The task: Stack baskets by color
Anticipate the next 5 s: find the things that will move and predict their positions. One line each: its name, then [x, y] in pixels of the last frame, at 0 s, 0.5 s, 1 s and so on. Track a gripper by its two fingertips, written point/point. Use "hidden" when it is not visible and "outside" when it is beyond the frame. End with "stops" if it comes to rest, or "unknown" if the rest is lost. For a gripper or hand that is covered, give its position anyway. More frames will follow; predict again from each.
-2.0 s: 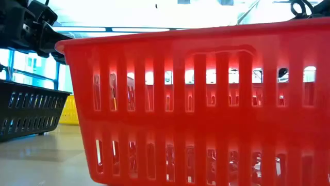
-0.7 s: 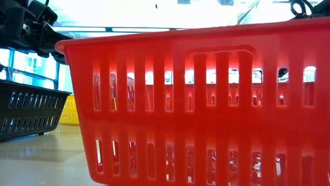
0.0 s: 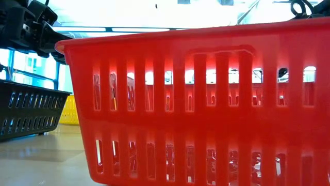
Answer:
robot's left gripper: [88, 50]/[83, 46] [88, 50]/[83, 46] [88, 50]/[83, 46] [88, 50]/[83, 46] [88, 50]/[83, 46] [88, 50]/[83, 46] [88, 50]/[83, 46] [88, 50]/[83, 46] [88, 50]/[83, 45] [89, 46]/[86, 39] [91, 11]/[89, 5]

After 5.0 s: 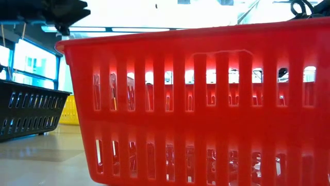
yellow plastic basket: [85, 110] [85, 110] [85, 110] [85, 110] [85, 110] [85, 110] [87, 105] [92, 94] [108, 84] [112, 91] [112, 99]
robot's left gripper: [91, 11]/[89, 5] [102, 21]/[101, 19] [107, 53]/[105, 52] [103, 83]/[99, 82] [101, 95]/[97, 96] [98, 105]/[93, 106] [94, 109]/[94, 109] [102, 93]/[102, 93] [116, 67]/[116, 67] [108, 70]/[108, 70] [107, 82]/[107, 82]

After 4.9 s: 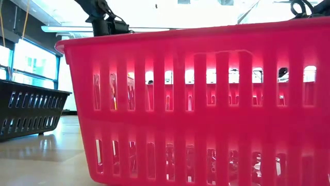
yellow plastic basket: [112, 97] [112, 107] [112, 111] stops
robot's left gripper: [107, 79]/[107, 79] [104, 89]/[104, 89] [103, 94]/[103, 94] [103, 92]/[103, 92] [115, 73]/[115, 71] [119, 51]/[118, 48] [111, 34]/[108, 30] [101, 24]/[96, 18] stops
robot's right gripper: [256, 58]/[253, 64] [256, 58]/[253, 64] [256, 58]/[253, 64] [256, 58]/[253, 64] [256, 58]/[253, 64] [256, 58]/[253, 63] [256, 52]/[252, 59] [254, 30]/[250, 38] [252, 36]/[251, 40] [253, 57]/[251, 59] [267, 87]/[263, 88]

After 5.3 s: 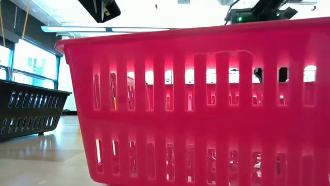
small red plastic basket: hidden hidden hidden hidden [260, 79] [231, 43] [215, 22] [218, 63] [221, 95] [225, 108] [225, 117]
robot's left gripper: [100, 22]/[95, 16] [100, 22]/[95, 16] [100, 22]/[95, 16] [96, 44]/[93, 40] [90, 61]/[88, 58] stops
robot's right gripper: [272, 100]/[266, 100] [277, 114]/[273, 113] [278, 113]/[278, 113] [270, 90]/[270, 90] [251, 63]/[251, 63] [219, 43]/[219, 43] [205, 32]/[205, 32] [205, 66]/[205, 66] [214, 83]/[214, 83] [220, 84]/[220, 84] [223, 89]/[223, 89]

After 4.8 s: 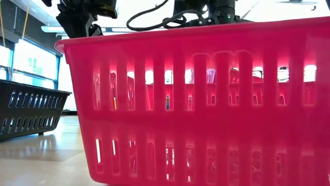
small red plastic basket: [225, 113] [225, 123] hidden hidden hidden hidden hidden hidden hidden hidden hidden
small black plastic basket: hidden hidden hidden hidden hidden [187, 111] [190, 104] [202, 86] [219, 90] [235, 94] [242, 97]
robot's left gripper: [90, 60]/[88, 58] [90, 60]/[88, 58] [90, 60]/[87, 58] [88, 62]/[85, 61] [80, 61]/[76, 61] [77, 59]/[74, 59] [78, 59]/[74, 59] stops
robot's right gripper: [221, 90]/[221, 90] [224, 89]/[221, 90] [215, 86]/[209, 85] [198, 86]/[195, 85] [197, 102]/[193, 101] [199, 111]/[198, 111] [200, 105]/[200, 105] [207, 70]/[207, 70] [230, 62]/[230, 62] [251, 81]/[251, 81] [250, 86]/[250, 86]

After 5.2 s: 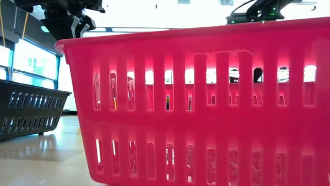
robot's left gripper: [80, 59]/[76, 59] [80, 59]/[77, 59] [80, 59]/[77, 59] [80, 59]/[77, 59] [76, 59]/[73, 59] [76, 59]/[73, 59] [74, 59]/[70, 58] [55, 56]/[51, 54] [37, 51]/[31, 48] [38, 52]/[32, 48] [40, 52]/[32, 47]
robot's right gripper: [250, 87]/[250, 87] [249, 87]/[249, 87] [257, 94]/[257, 94] [256, 95]/[256, 95] [257, 95]/[256, 94] [254, 95]/[253, 93] [252, 93]/[252, 92] [244, 81]/[244, 81] [265, 73]/[263, 75] [325, 62]/[322, 68] outside

